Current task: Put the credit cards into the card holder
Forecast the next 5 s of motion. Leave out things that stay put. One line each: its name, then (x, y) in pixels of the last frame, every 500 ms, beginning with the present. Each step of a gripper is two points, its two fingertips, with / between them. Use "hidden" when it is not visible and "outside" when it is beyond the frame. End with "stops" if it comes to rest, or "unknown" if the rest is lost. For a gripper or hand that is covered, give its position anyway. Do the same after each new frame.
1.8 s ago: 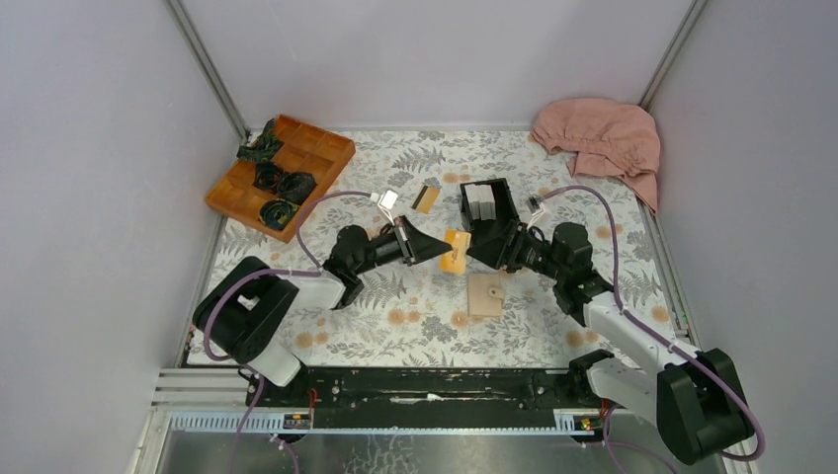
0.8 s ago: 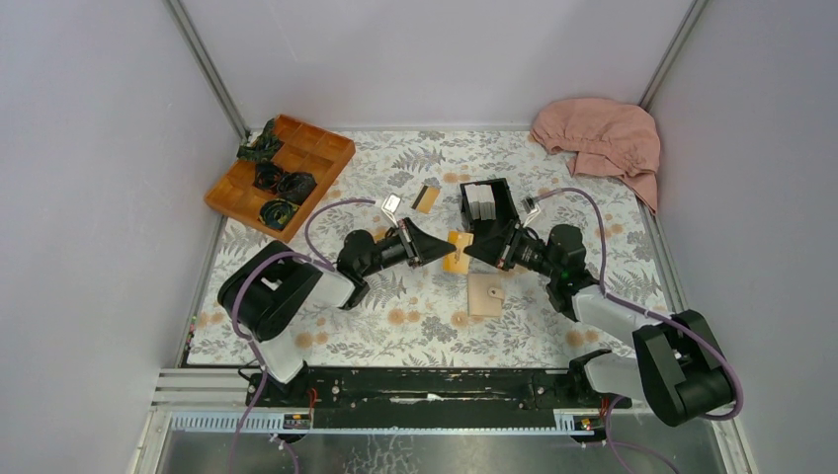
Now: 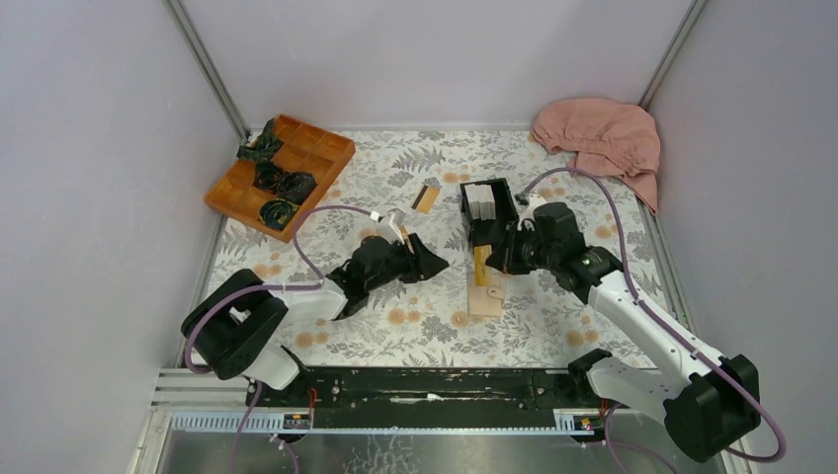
gold credit card: (482, 266) (487, 274) (493, 281) (498, 288) stops
robot's left gripper: (435, 260)/(447, 259) (438, 276)/(451, 277) (451, 285)/(460, 287) stops
robot's right gripper: (487, 261)/(487, 261) (489, 281)/(489, 281) (490, 284)/(490, 284) (500, 283)/(500, 283) (505, 283)/(505, 283) stops

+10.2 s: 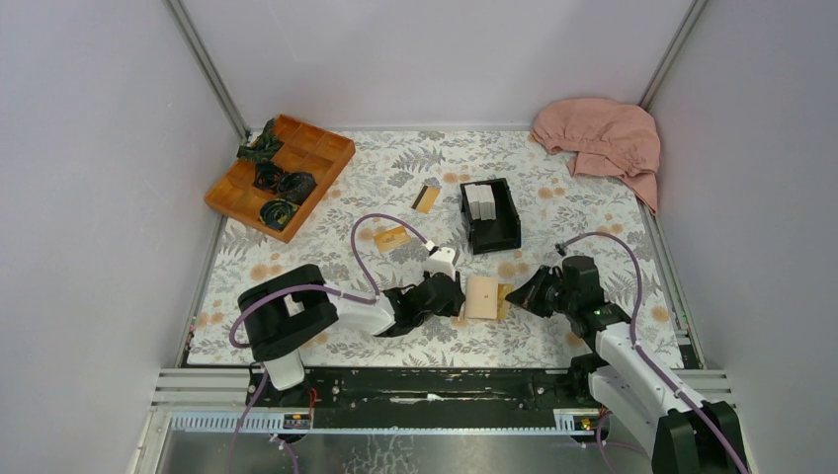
robot's left gripper: (458, 295)/(463, 296) (458, 295)/(463, 296) (458, 295)/(463, 296) (458, 295)/(463, 296) (458, 295)/(463, 296) (458, 295)/(463, 296) (458, 295)/(463, 296) (458, 295)/(463, 296) (459, 296)/(463, 297) (469, 302)/(473, 303) (476, 303)/(479, 304)

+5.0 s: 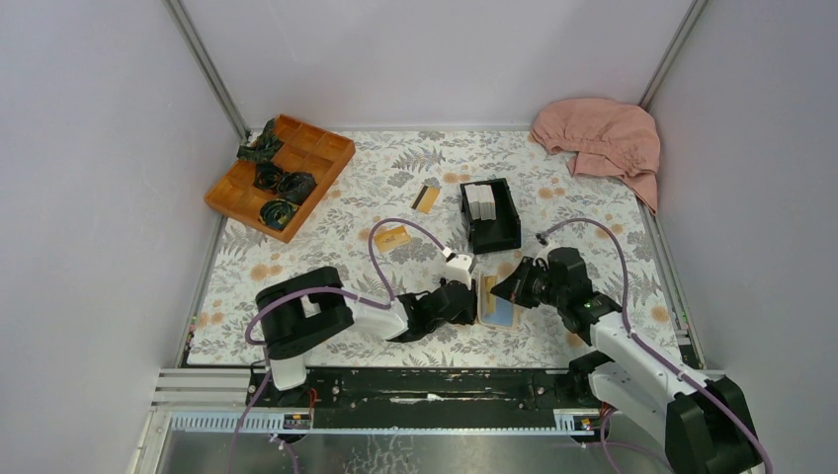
gold credit card: (490, 295) (486, 297) (483, 299) (480, 301) (471, 304) (460, 307) (443, 311) hidden hidden hidden hidden
beige card holder with blue lining: (495, 302) (495, 301) (492, 306) (488, 311) (480, 313) (469, 315) (455, 319) hidden hidden hidden hidden
robot's left gripper: (476, 303)/(479, 304) (473, 305)/(477, 306) (468, 310)/(475, 311) (461, 315)/(470, 317) (444, 324)/(455, 326) (426, 332)/(438, 333) (408, 338)/(421, 340) (388, 339)/(401, 340) (400, 329)/(415, 331) (400, 323)/(415, 323) (398, 331)/(403, 331)
robot's right gripper: (492, 290)/(492, 290) (486, 292)/(486, 292) (484, 297)/(484, 297) (481, 297)/(481, 297) (475, 294)/(475, 294) (460, 302)/(460, 302) (443, 305)/(443, 305) (436, 315)/(436, 315) (427, 315)/(427, 315) (419, 319)/(419, 319) (418, 320)/(418, 320)

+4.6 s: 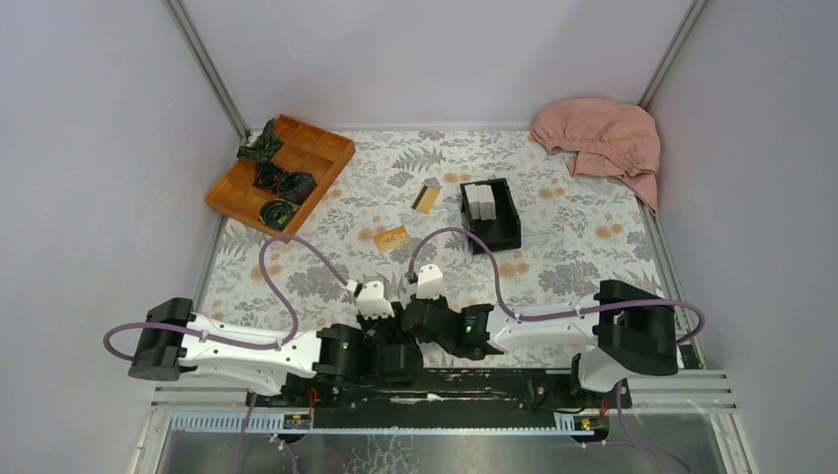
beige card holder with blue lining: hidden hidden (419, 338) (422, 336) (433, 329) stops
robot's left gripper: (400, 323)/(413, 322) (396, 334)/(401, 334) (394, 339)/(399, 338) (395, 338)/(400, 338) (398, 330)/(403, 330) stops
robot's right gripper: (418, 319)/(418, 319) (418, 319)/(418, 319) (421, 319)/(421, 319) (424, 319)/(424, 319) (438, 315)/(438, 315) (446, 314)/(446, 314) (447, 315)/(447, 315) (445, 319)/(445, 319) (445, 324)/(445, 324) (442, 322)/(442, 322) (432, 326)/(432, 326)

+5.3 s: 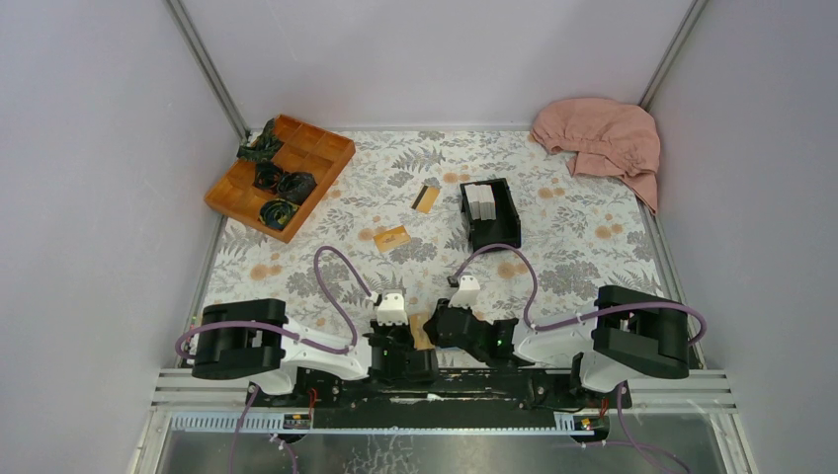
robot's left gripper: (401, 326)/(404, 325) (402, 326)/(405, 326) (407, 329)/(409, 329) (407, 329)/(409, 329) (406, 329)/(408, 329) (386, 340)/(402, 339) (385, 351)/(395, 350) (384, 347)/(388, 347) (385, 339)/(390, 338) (388, 330)/(393, 330) (404, 325)/(408, 325)
robot's right gripper: (425, 327)/(429, 326) (421, 330)/(430, 329) (433, 340)/(445, 338) (441, 336)/(441, 336) (437, 335)/(437, 335) (427, 330)/(427, 330) (423, 329)/(423, 329) (423, 329)/(423, 329) (423, 329)/(423, 329) (423, 329)/(423, 329) (441, 317)/(441, 317)

